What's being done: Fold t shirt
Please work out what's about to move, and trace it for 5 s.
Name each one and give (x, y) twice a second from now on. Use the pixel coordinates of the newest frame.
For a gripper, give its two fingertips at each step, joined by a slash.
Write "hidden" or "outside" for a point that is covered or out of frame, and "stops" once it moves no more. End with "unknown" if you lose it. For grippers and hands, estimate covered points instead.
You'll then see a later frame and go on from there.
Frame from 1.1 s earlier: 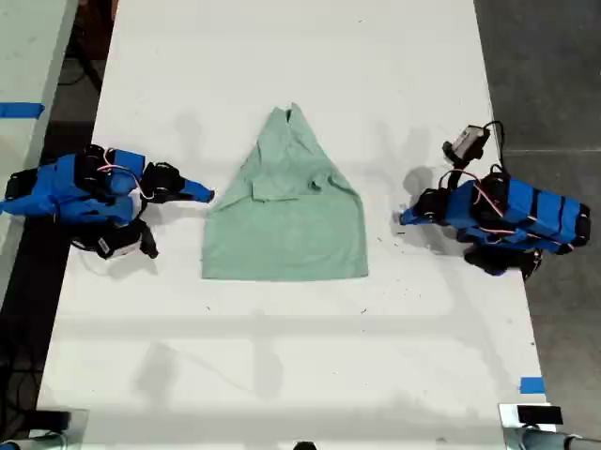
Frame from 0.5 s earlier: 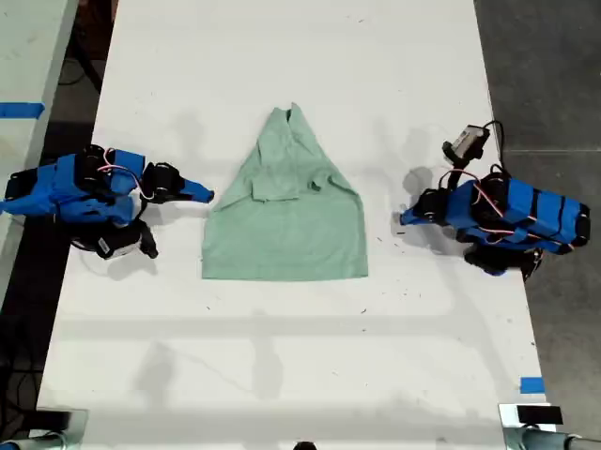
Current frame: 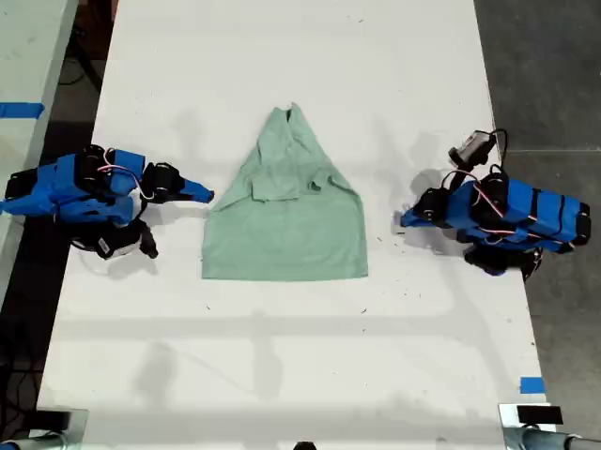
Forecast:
green t-shirt: (285, 212) (286, 212) (286, 212) (277, 210) (272, 208) stops
robot's right gripper: (405, 221)/(406, 221) (377, 227)/(389, 230) (353, 225)/(356, 225) (307, 215)/(308, 215) (281, 222)/(301, 221) (337, 213)/(338, 213) (392, 232)/(393, 232) (394, 227)/(395, 227) stops

